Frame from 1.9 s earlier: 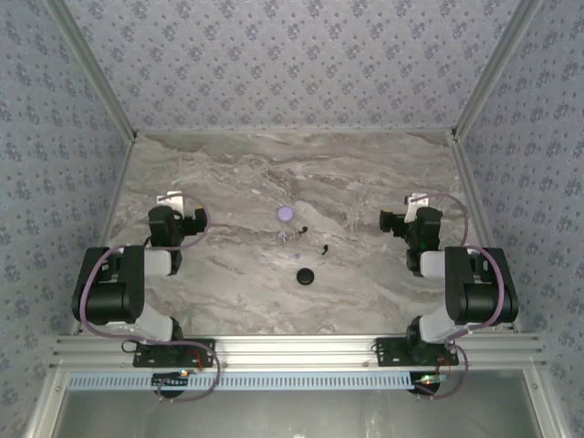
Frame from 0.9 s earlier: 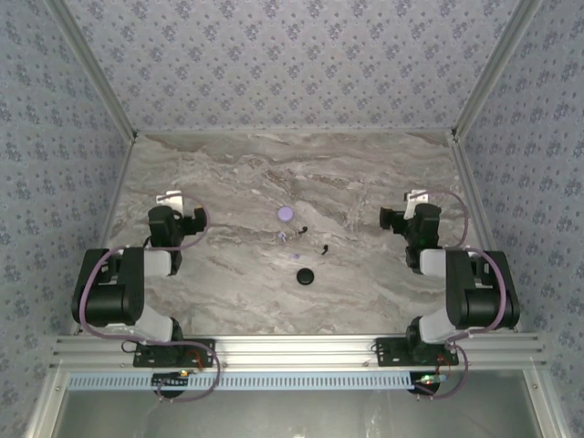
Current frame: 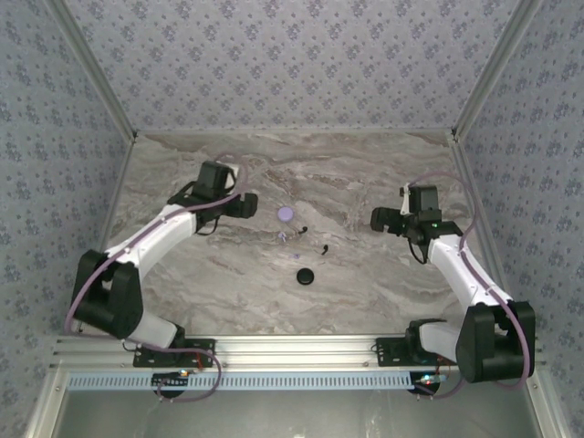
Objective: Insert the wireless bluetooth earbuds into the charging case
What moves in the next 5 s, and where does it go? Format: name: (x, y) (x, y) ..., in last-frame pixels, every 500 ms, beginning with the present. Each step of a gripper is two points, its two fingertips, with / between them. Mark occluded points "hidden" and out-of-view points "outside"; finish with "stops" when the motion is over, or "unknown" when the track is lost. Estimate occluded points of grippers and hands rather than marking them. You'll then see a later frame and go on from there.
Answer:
purple round charging case: (286, 214) (286, 214) hidden hidden (287, 214) (292, 213) stops
robot's left gripper: (219, 197)/(250, 201) (263, 197)/(285, 207) (276, 208)/(295, 219) (278, 211)/(295, 220) (279, 210)/(292, 216) (288, 211)/(303, 212) (290, 207)/(312, 206) (278, 188)/(296, 187) (277, 194)/(285, 193) (282, 202)/(288, 201) (280, 209)/(287, 208)
robot's right gripper: (378, 217)/(409, 222) (371, 225)/(402, 230) (372, 227)/(403, 231) (372, 228)/(403, 232) (371, 229)/(402, 234) (370, 232)/(401, 237) (365, 235)/(396, 239) (334, 222)/(361, 223) (313, 211)/(318, 212) (305, 214)/(308, 214) (304, 211)/(307, 211)

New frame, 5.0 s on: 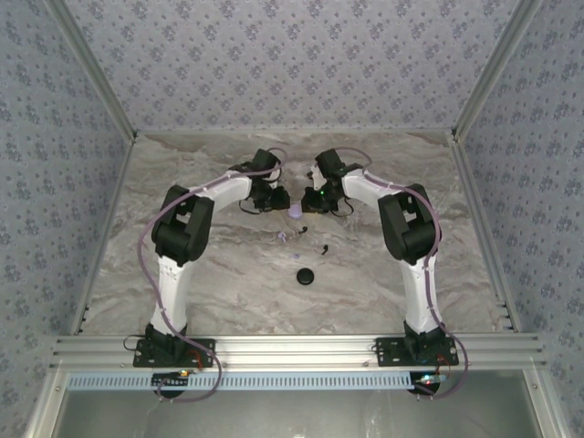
purple round charging case: (296, 212) (295, 212) (295, 212) (295, 212) (295, 212) (295, 212) (295, 212) (294, 206) (294, 200) (297, 193) (301, 189)
robot's left gripper: (280, 209)/(286, 208) (271, 215)/(279, 213) (272, 209)/(284, 205) (277, 214)/(288, 209) (283, 212)/(292, 207) (287, 213)/(296, 208) (291, 212)/(298, 208) (293, 212)/(297, 209) (288, 210)/(291, 208) (291, 190)/(293, 190) (298, 189)/(300, 189)
robot's right gripper: (304, 211)/(307, 211) (308, 211)/(313, 211) (301, 204)/(308, 206) (299, 205)/(305, 207) (301, 208)/(305, 209) (301, 208)/(305, 210) (301, 208)/(305, 210) (303, 208)/(307, 210) (312, 201)/(320, 205) (314, 187)/(323, 188) (309, 189)/(315, 187)

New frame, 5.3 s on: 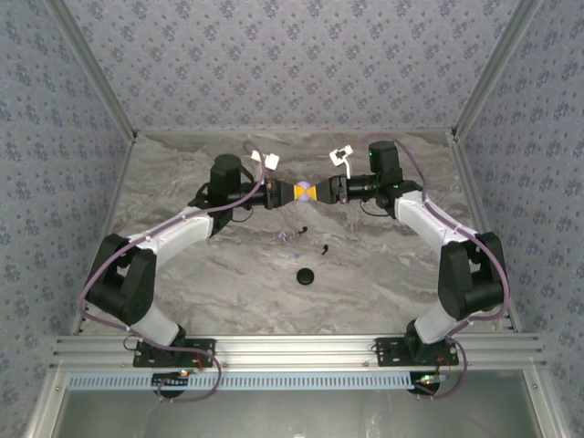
robot's left gripper: (299, 190)/(301, 190) (301, 192)/(303, 193) (299, 191)/(304, 192) (299, 196)/(305, 197) (302, 197)/(305, 198) (303, 198)/(305, 198) (300, 197)/(302, 199) (305, 199)/(308, 203) (306, 200)/(308, 205) (308, 206)/(310, 211) (306, 208)/(309, 212)
robot's right gripper: (308, 192)/(312, 190) (308, 192)/(311, 191) (308, 191)/(310, 191) (307, 189)/(309, 188) (306, 189)/(307, 189) (306, 192)/(308, 191) (313, 199)/(322, 195) (312, 202)/(323, 197) (312, 199)/(324, 194) (314, 195)/(327, 190) (317, 193)/(331, 188)

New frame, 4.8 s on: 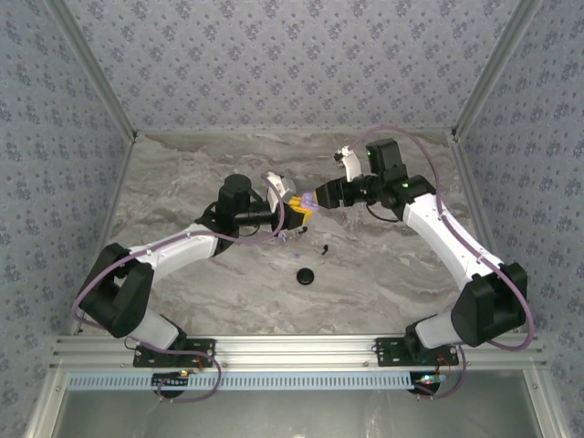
purple round charging case: (309, 203) (299, 201) (289, 198) (284, 203) (282, 203) stops
robot's left gripper: (309, 208)/(311, 212) (298, 207)/(300, 211) (289, 204)/(291, 209) (283, 209)/(286, 213) stops
robot's right gripper: (315, 195)/(328, 190) (324, 196)/(340, 192) (313, 230)/(327, 230) (300, 252)/(313, 250) (293, 254)/(304, 252) (291, 254)/(300, 252) (293, 255)/(300, 253) (298, 251)/(302, 250) (320, 230)/(325, 229) (340, 227)/(344, 227) (337, 225)/(348, 224)

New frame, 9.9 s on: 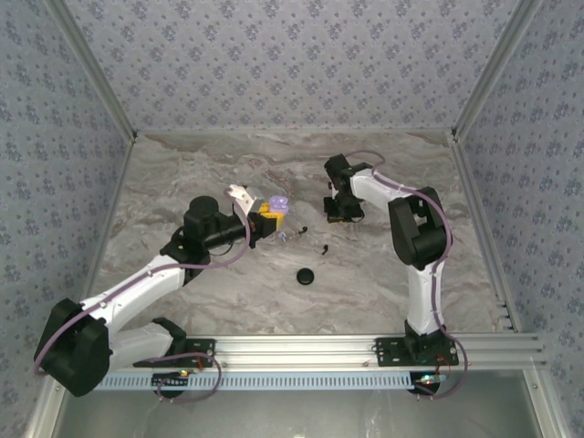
purple round charging case: (278, 205) (284, 203) (284, 200) (286, 200) (291, 200) (293, 198) stops
purple earbud: (337, 224) (335, 219) (329, 205) (321, 191) (309, 188) (301, 189) (298, 191) stops
robot's left gripper: (278, 211)/(281, 215) (284, 209)/(287, 212) (284, 205)/(288, 208) (287, 205)/(291, 207) (293, 207)/(296, 209) (295, 205)/(298, 206) stops
robot's right gripper: (335, 221)/(338, 221) (337, 216)/(340, 216) (330, 200)/(333, 201) (323, 182)/(326, 183) (309, 181)/(312, 181) (300, 182)/(303, 182) stops

